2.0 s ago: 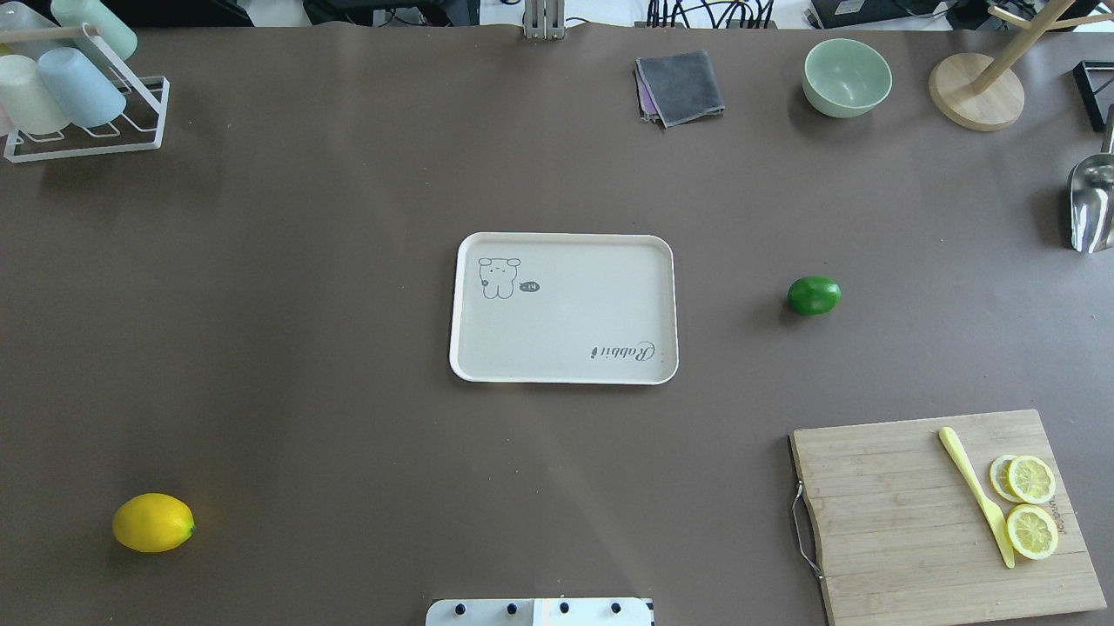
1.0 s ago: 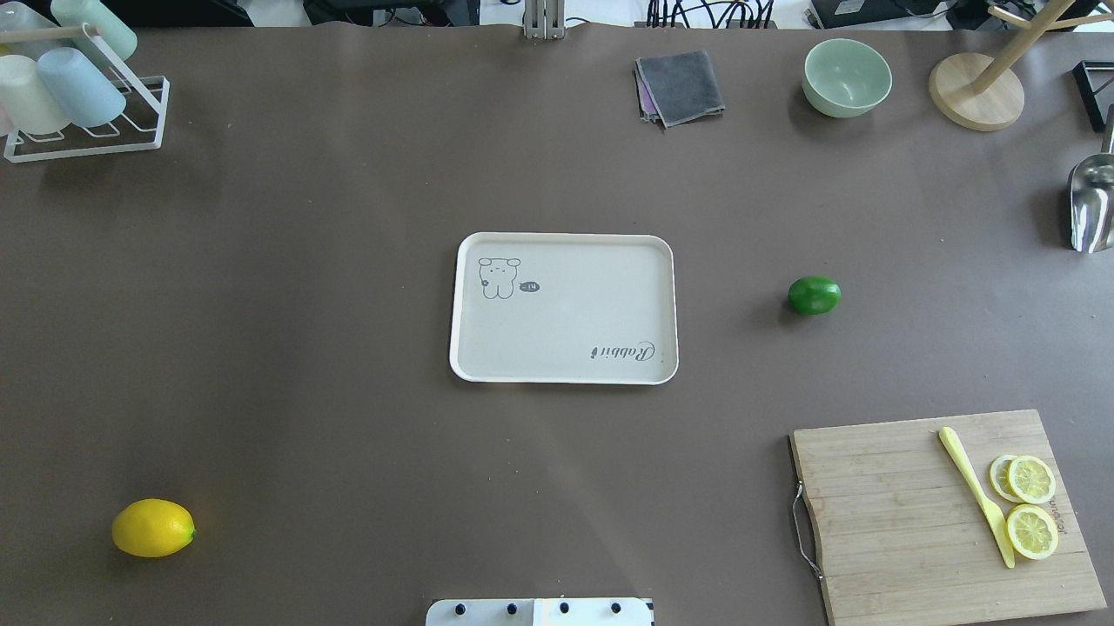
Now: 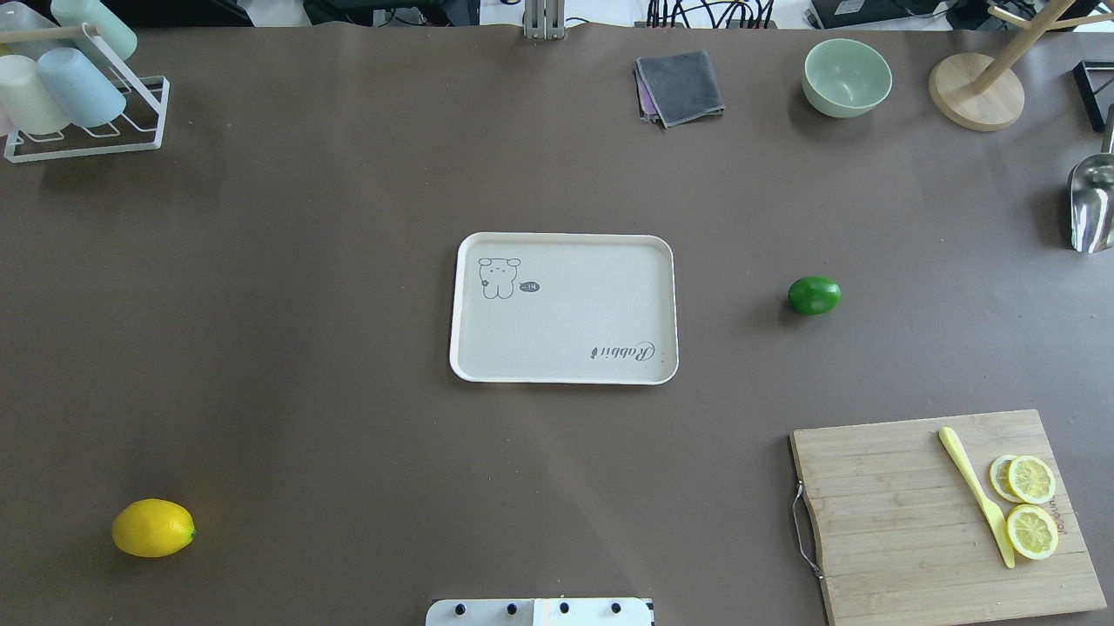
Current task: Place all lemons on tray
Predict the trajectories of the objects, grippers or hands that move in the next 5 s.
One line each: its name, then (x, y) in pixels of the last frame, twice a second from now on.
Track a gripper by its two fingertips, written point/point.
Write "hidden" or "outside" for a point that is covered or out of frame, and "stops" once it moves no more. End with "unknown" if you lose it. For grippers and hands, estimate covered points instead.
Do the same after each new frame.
green lime: (813, 296) (813, 296) (813, 296) (813, 296) (813, 296) (813, 296) (813, 296) (813, 294) (813, 293) (810, 283) (797, 252)
robot's left gripper: outside outside outside outside outside outside/(9, 304) (20, 331)/(55, 360) (28, 352)/(61, 384) (49, 374)/(77, 409) (59, 396)/(84, 434) (62, 431)/(72, 483)
robot's right gripper: outside outside outside (1008, 234)/(1067, 223) (884, 249)/(944, 245) (800, 284)/(850, 257) (797, 294)/(833, 251) (794, 304)/(824, 259) (793, 310)/(822, 267) (790, 298)/(813, 270) (768, 259)/(799, 236)

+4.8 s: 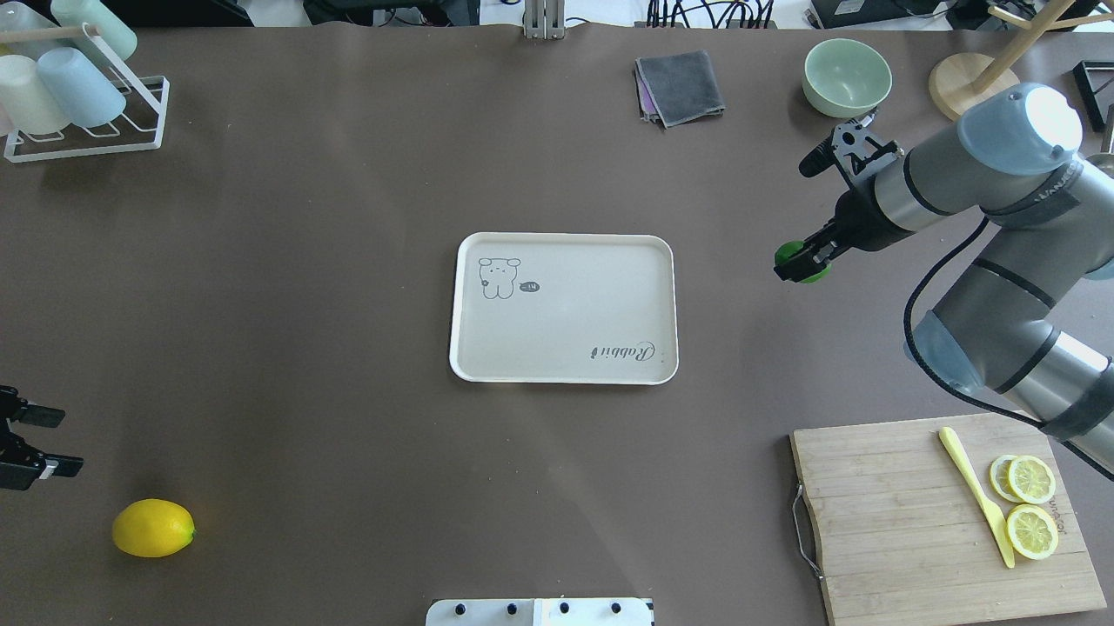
yellow lemon: (153, 527) (153, 527) (153, 527) (153, 527) (153, 527) (153, 527) (148, 539) (141, 567) (137, 580) stops
green lime: (802, 263) (790, 243) (778, 245) (741, 259) (703, 273) (679, 274) (659, 268) (649, 263) stops
robot's left gripper: (62, 419)/(78, 464) (78, 436)/(80, 494) (163, 456)/(161, 519) (175, 467)/(171, 531) (174, 470)/(170, 535) (163, 475)/(159, 538) (155, 498)/(148, 552) (203, 528)/(203, 533) (239, 490)/(240, 497) (191, 469)/(189, 515) (122, 484)/(113, 547)
robot's right gripper: (779, 274)/(806, 249) (759, 250)/(796, 231) (744, 245)/(786, 232) (707, 257)/(750, 246) (670, 271)/(714, 262) (645, 274)/(688, 266) (629, 267)/(673, 260) (619, 261)/(663, 255) (611, 257)/(655, 251) (610, 256)/(654, 250) (620, 248)/(663, 245)

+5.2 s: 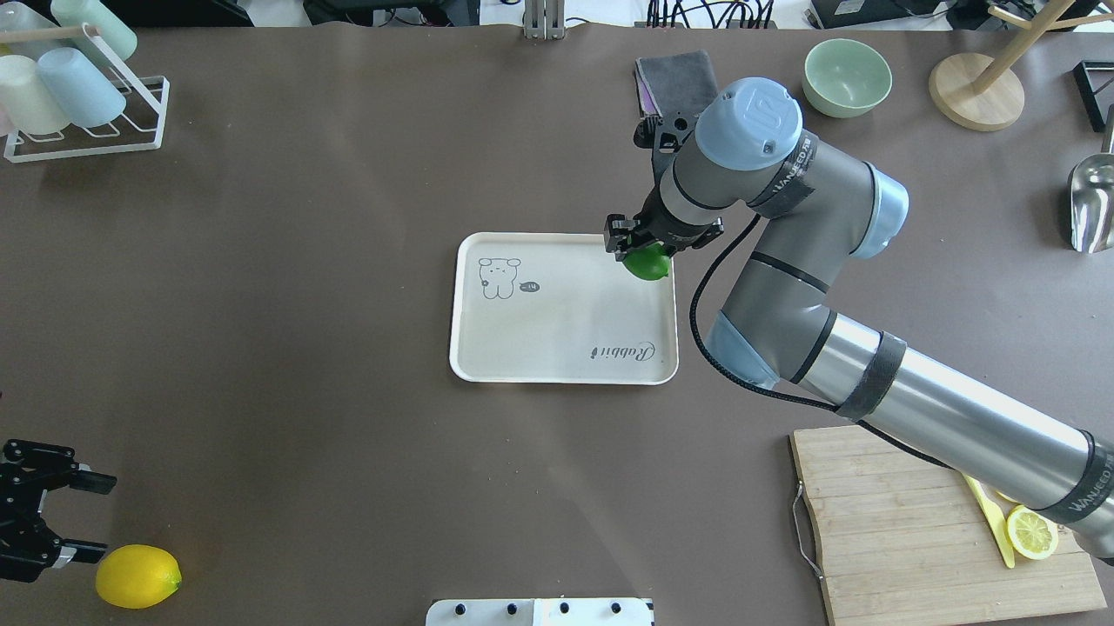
green lime: (644, 259) (634, 278) (625, 297) stops
robot's left gripper: (113, 489)/(102, 553) (79, 504)/(64, 571) (66, 510)/(46, 582) (70, 517)/(44, 594) (102, 524)/(75, 602) (134, 531)/(109, 607) (141, 533)/(116, 608) (147, 532)/(123, 607) (148, 533)/(125, 606) (146, 533)/(123, 606) (142, 541)/(121, 608)
robot's right gripper: (618, 256)/(661, 254) (596, 278)/(657, 277) (602, 233)/(666, 236) (631, 181)/(697, 190) (665, 153)/(731, 166) (724, 153)/(788, 164) (775, 174)/(837, 179) (863, 198)/(922, 194) (954, 208)/(1011, 201) (986, 205)/(1043, 199) (996, 201)/(1053, 196)

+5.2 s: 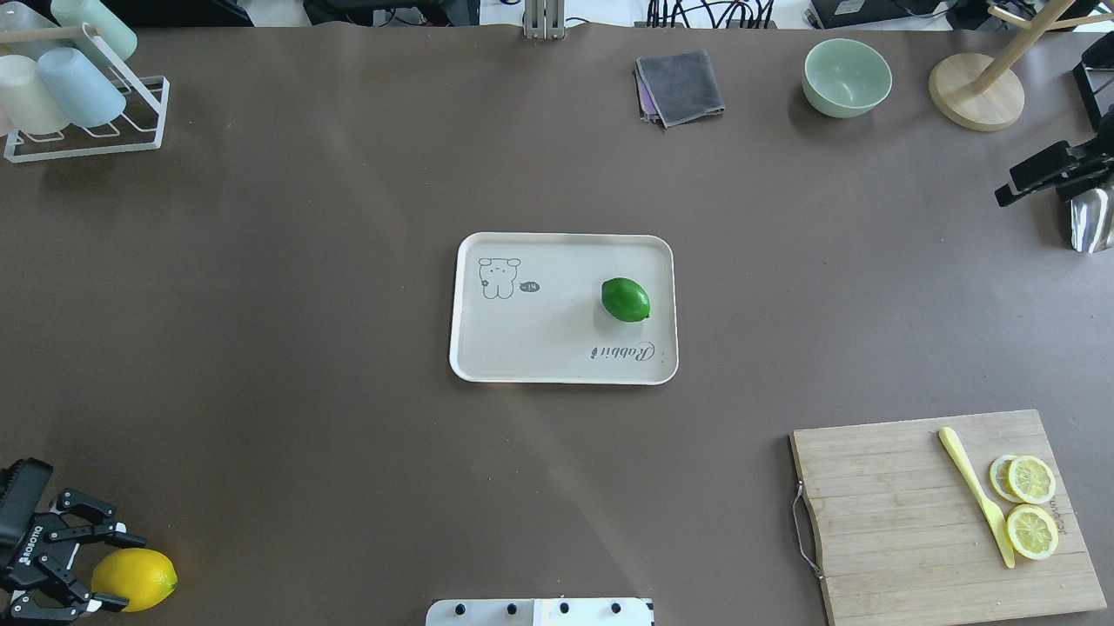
yellow lemon: (134, 579) (127, 600) (207, 557) (331, 378) (414, 270) (485, 273) (517, 285) (525, 284) (518, 294) (525, 298) (527, 289)
robot's left gripper: (137, 556)/(118, 611) (131, 583)/outside (212, 532)/(198, 580) (332, 352)/(349, 374) (394, 248)/(428, 256) (469, 275)/(508, 277) (508, 280)/(548, 282) (482, 242)/(538, 249) (371, 144)/(428, 151) (131, 68)/(187, 80) outside/(6, 108)
robot's right gripper: (1003, 198)/(1060, 194) (1016, 201)/(1073, 197) (1074, 250)/outside outside outside outside outside outside stops

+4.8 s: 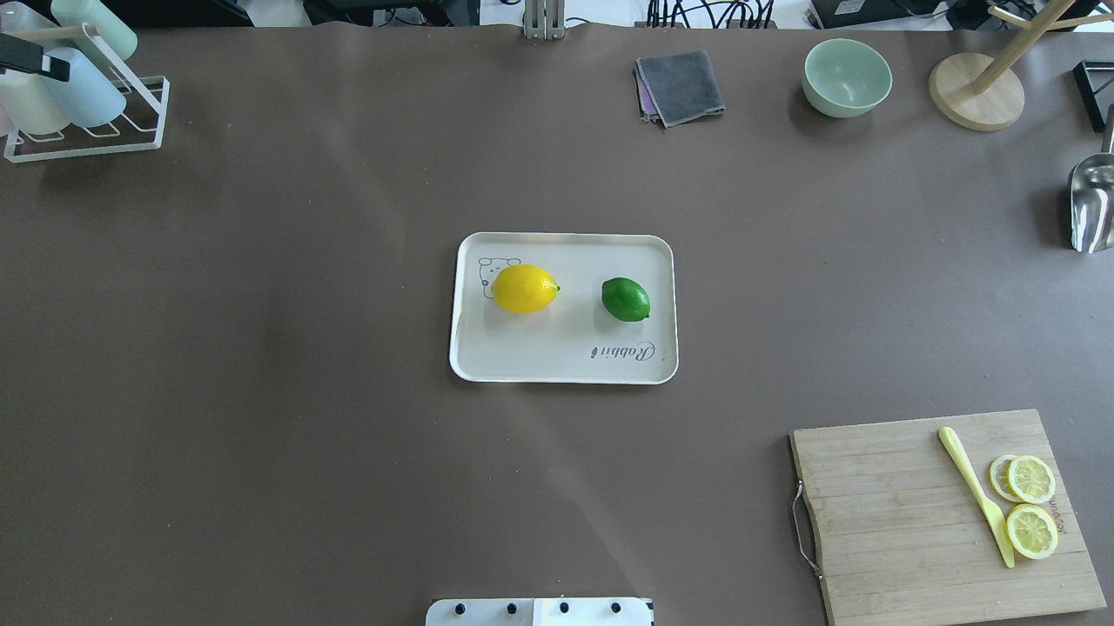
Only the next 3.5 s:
robot's left gripper: (9, 69)/(66, 77) outside outside outside outside stops

